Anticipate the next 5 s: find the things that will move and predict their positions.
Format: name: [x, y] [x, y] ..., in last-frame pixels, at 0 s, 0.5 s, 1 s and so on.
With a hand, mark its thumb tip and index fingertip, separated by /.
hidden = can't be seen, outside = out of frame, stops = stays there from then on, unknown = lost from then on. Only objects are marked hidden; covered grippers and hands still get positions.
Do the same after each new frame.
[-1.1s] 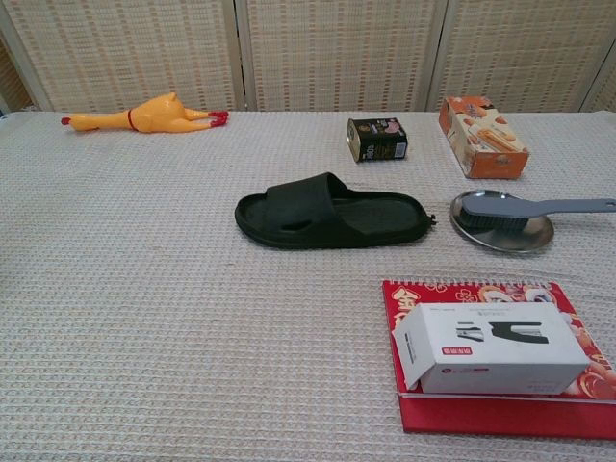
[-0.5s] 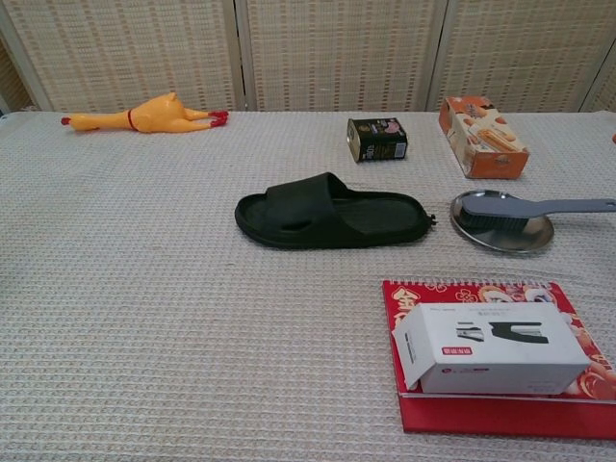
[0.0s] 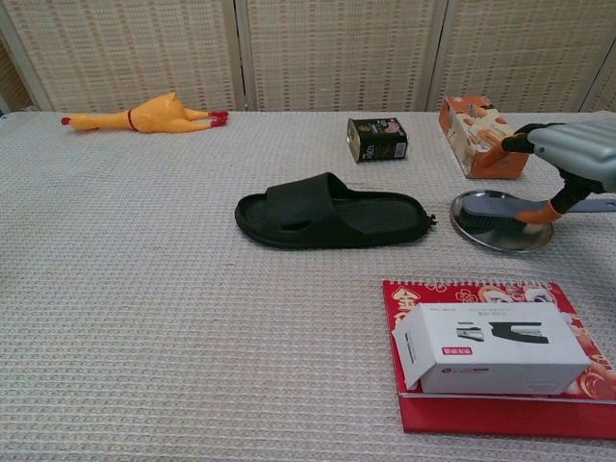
grey shoe brush: [525, 210] [525, 210] [526, 210] [524, 206] [507, 189] [475, 158] [412, 175] [397, 199] [388, 203] [396, 202] [396, 202]
white stapler box: [490, 348] [490, 348] [490, 348] [490, 348] [490, 348] [490, 348] [490, 348] [488, 349] [478, 348] [478, 348] [470, 348]
right robot hand: [518, 217]/[480, 164] [509, 220]/[487, 182] [503, 226]/[490, 195] [499, 219]/[490, 190] [483, 202]/[475, 172] [454, 171]/[444, 142] [408, 189]/[390, 162] [393, 212]/[376, 187] [383, 219]/[366, 194] [392, 221]/[372, 194] [388, 225]/[365, 199]

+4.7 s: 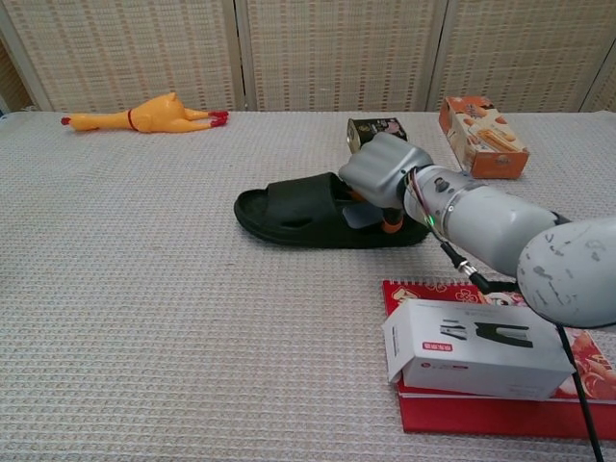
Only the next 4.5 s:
grey shoe brush: [390, 205] [401, 200] [394, 202] [397, 201] [451, 176] [523, 188] [544, 210] stops
white stapler box: [477, 348] [465, 347] [460, 346] stops
right robot hand: [384, 227]/[362, 200] [390, 224]/[367, 198] [382, 228]/[358, 202] [385, 225]/[361, 198] [439, 197]/[417, 167] [512, 207]/[490, 177] [534, 231]/[509, 200] [528, 226]/[470, 174] [545, 231]/[483, 171] outside

